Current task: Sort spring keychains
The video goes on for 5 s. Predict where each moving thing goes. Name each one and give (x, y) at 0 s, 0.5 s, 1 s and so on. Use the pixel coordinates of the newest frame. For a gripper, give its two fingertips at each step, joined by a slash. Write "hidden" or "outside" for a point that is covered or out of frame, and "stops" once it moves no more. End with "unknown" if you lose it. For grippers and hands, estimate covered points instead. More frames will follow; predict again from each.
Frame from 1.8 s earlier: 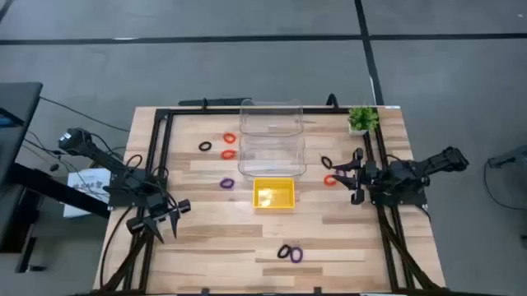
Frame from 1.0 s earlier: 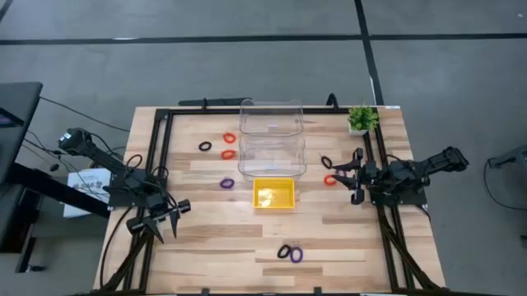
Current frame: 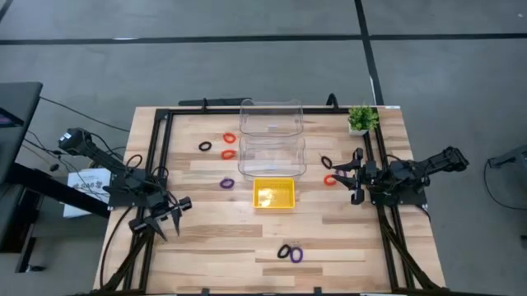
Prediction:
robot's left gripper: (180, 235)/(170, 240) (198, 210)/(191, 219) (207, 190)/(203, 197) (211, 166)/(210, 170) (222, 146)/(221, 152) (222, 142)/(225, 147) (207, 143)/(213, 147) (206, 159)/(212, 163) (201, 144)/(207, 148) (203, 148)/(209, 152) (203, 149)/(209, 153)
robot's right gripper: (332, 175)/(332, 168) (332, 175)/(332, 168) (332, 175)/(332, 168) (332, 172)/(333, 165) (350, 145)/(350, 140) (349, 142)/(348, 138) (345, 142)/(345, 138) stops

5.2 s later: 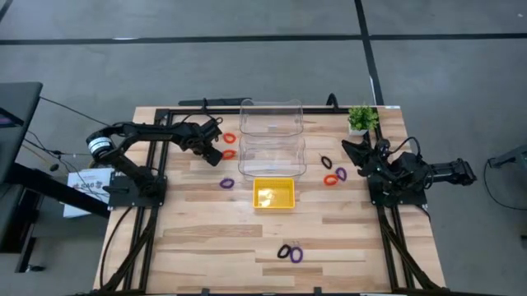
black spring keychain: hidden hidden hidden hidden hidden hidden hidden hidden hidden (226, 116) (238, 111)
robot's left gripper: (204, 148)/(209, 153) (207, 141)/(211, 145) (213, 149)/(216, 153) (212, 147)/(216, 151) (210, 141)/(214, 145) (209, 146)/(213, 150) (211, 148)/(212, 148) (216, 143)/(216, 144) (216, 124)/(216, 124) (229, 114)/(229, 114) (257, 117)/(258, 118)

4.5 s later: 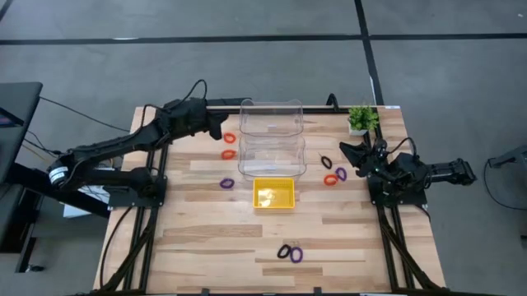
black spring keychain: (226, 116) (238, 111) (250, 106) (262, 113) hidden hidden hidden (273, 137) stops
robot's left gripper: (229, 114)/(229, 114) (257, 117)/(258, 118) (256, 104)/(256, 104) (263, 115)/(263, 115) (270, 121)/(270, 122) (270, 124)/(271, 125) (270, 123)/(271, 126) (265, 106)/(267, 110) (243, 92)/(246, 98) (229, 117)/(231, 121) (227, 118)/(229, 122)
robot's right gripper: (340, 146)/(340, 143) (339, 146)/(339, 144) (339, 147)/(339, 144) (338, 147)/(338, 145) (337, 148)/(338, 145) (337, 149)/(337, 146) (337, 149)/(337, 146) (332, 157)/(332, 155) (326, 158)/(329, 156) (320, 169)/(323, 165) (322, 170)/(326, 166)

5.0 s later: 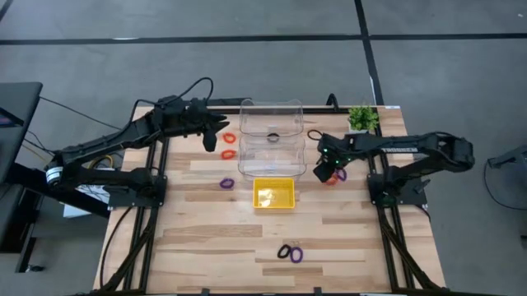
robot's right gripper: (322, 170)/(326, 166) (322, 170)/(326, 167) (323, 167)/(327, 163) (322, 166)/(326, 162) (325, 169)/(329, 165) (325, 167)/(326, 167) (325, 167)/(326, 167) (325, 167)/(326, 167) (324, 167)/(325, 167) (323, 165)/(324, 164) (318, 155)/(319, 155)

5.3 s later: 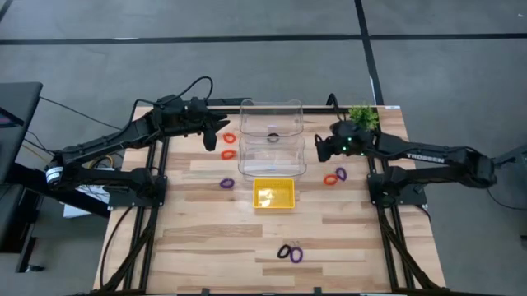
black spring keychain: (319, 140) hidden hidden hidden hidden hidden hidden hidden hidden hidden (276, 134)
robot's left gripper: (227, 116)/(229, 121) (227, 116)/(229, 121) (231, 124)/(233, 129) (232, 133)/(233, 137) (233, 137)/(234, 141) stops
robot's right gripper: (315, 144)/(316, 143) (310, 135)/(311, 134) (290, 120)/(291, 119) (269, 126)/(269, 125) (270, 128)/(271, 127) (271, 128)/(272, 126) (271, 129)/(272, 127) (271, 130)/(273, 127) (275, 127)/(278, 123) (293, 111)/(295, 107) (327, 128)/(330, 124)

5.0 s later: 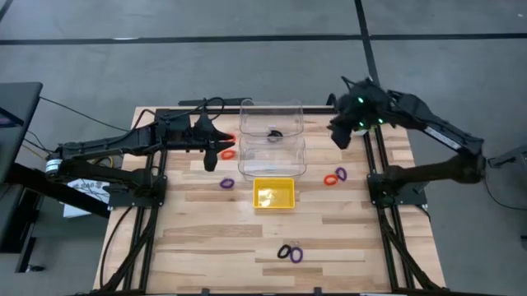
robot's right gripper: (327, 128)/(330, 124) (330, 162)/(331, 158) (326, 182)/(327, 178) (322, 188)/(323, 184) (306, 217)/(305, 212) (293, 237)/(292, 232) (292, 239)/(290, 234) (292, 240)/(291, 235) (293, 244)/(291, 239) stops

